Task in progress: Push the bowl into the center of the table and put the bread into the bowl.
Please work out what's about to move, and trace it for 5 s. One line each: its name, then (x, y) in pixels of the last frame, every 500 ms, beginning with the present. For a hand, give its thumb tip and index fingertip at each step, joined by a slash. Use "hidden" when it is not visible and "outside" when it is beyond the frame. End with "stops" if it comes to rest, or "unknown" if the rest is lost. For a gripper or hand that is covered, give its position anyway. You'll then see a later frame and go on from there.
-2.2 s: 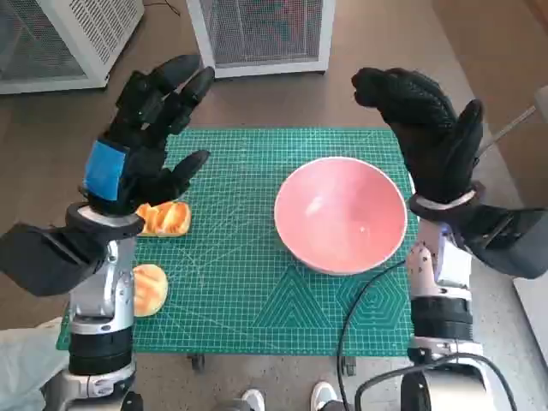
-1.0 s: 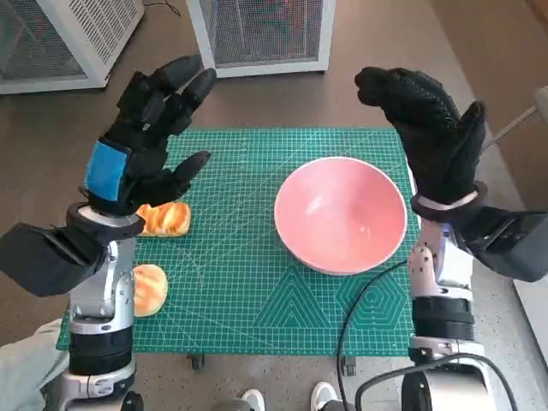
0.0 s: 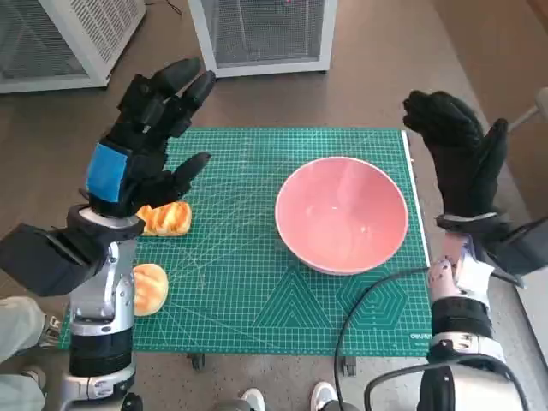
pink bowl: (340, 216) (340, 216) (338, 216) (324, 223) (307, 226) (288, 228) (270, 231) (265, 232) stops
hand on the left: (208, 156)/(198, 63) (208, 158)/(198, 67) (205, 162)/(194, 71) (203, 167)/(191, 75) (195, 171)/(182, 79) (187, 173)/(172, 82) (183, 176)/(166, 85) (177, 177)/(158, 87) (167, 175)/(147, 85) (161, 172)/(141, 81) (175, 168)/(159, 72)
hand on the right: (503, 122)/(412, 97) (479, 140)/(423, 125) (441, 157)/(397, 152) (412, 162)/(372, 160) (393, 154)/(354, 154) (373, 144)/(333, 144) (354, 135)/(314, 138) (363, 126)/(314, 126) (402, 109)/(331, 99) (436, 98)/(345, 79) (453, 111)/(347, 86)

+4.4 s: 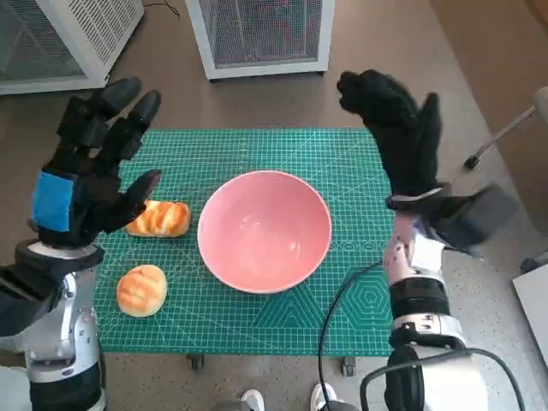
hand on the left: (158, 173)/(138, 83) (172, 169)/(155, 74) (186, 164)/(173, 65) (178, 177)/(177, 76) (155, 200)/(164, 113) (138, 220)/(150, 153) (143, 231)/(154, 165) (153, 235)/(162, 174) (158, 235)/(172, 192) (157, 232)/(168, 196) (154, 217)/(170, 178)
hand on the right: (433, 96)/(344, 78) (449, 109)/(346, 85) (465, 122)/(348, 91) (477, 130)/(354, 95) (477, 132)/(356, 98) (472, 132)/(354, 100) (471, 131)/(353, 101) (470, 131)/(352, 103) (472, 132)/(353, 103) stops

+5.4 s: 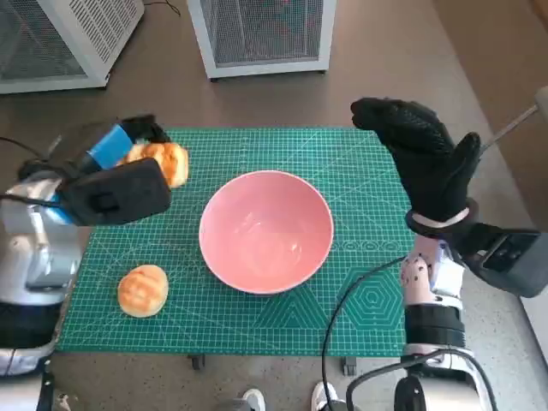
long ridged bread roll: (149, 166) (186, 158) (242, 196) (260, 216) (259, 220) (254, 241) (252, 248) stops
hand on the left: (146, 190)/(167, 141) (177, 180)/(210, 129) (223, 210)/(267, 170) (239, 230)/(290, 194) (237, 231)/(290, 190) (222, 240)/(281, 175) (185, 259)/(238, 172) (136, 287)/(179, 183) (123, 313)/(167, 210) (124, 321)/(165, 225) (132, 316)/(168, 232)
hand on the right: (474, 136)/(355, 106) (475, 139)/(355, 108) (475, 140)/(356, 109) (481, 142)/(361, 109) (480, 145)/(361, 112) (478, 146)/(359, 114) stops

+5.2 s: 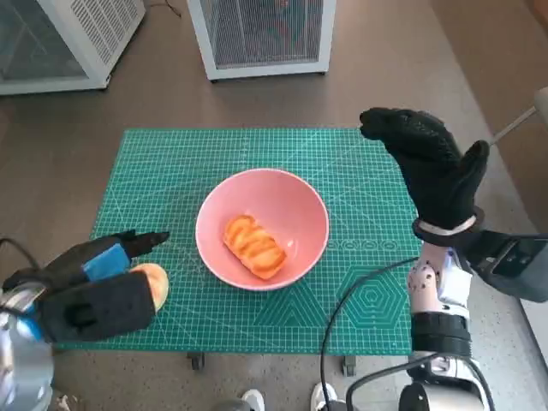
round bread bun: (142, 290) (142, 289) (142, 289) (141, 288) (147, 248) (174, 216) (228, 203) (260, 205) (265, 210) (269, 218) (299, 232)
hand on the left: (134, 314)/(168, 235) (137, 311)/(167, 246) (140, 308)/(166, 257) (143, 305)/(165, 269) (147, 268)/(174, 229) (170, 238)/(202, 198) (221, 224)/(257, 189) (252, 223)/(290, 194) (255, 228)/(293, 201) (250, 231)/(303, 182) (248, 214)/(288, 132)
hand on the right: (484, 144)/(363, 116) (484, 144)/(363, 116) (485, 144)/(364, 116) (485, 144)/(364, 116) (484, 144)/(363, 116) (482, 146)/(362, 118) (482, 149)/(363, 120) (486, 150)/(367, 121) (488, 154)/(369, 124) (486, 154)/(367, 124) (487, 149)/(368, 121)

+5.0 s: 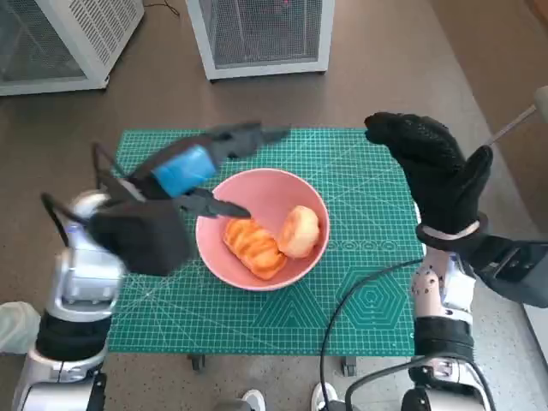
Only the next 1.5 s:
hand on the left: (248, 214)/(288, 132) (223, 163)/(218, 38) (187, 123)/(168, 7) (189, 119)/(169, 3)
hand on the right: (487, 149)/(368, 121) (498, 122)/(372, 91) (488, 85)/(362, 56) (473, 68)/(351, 43)

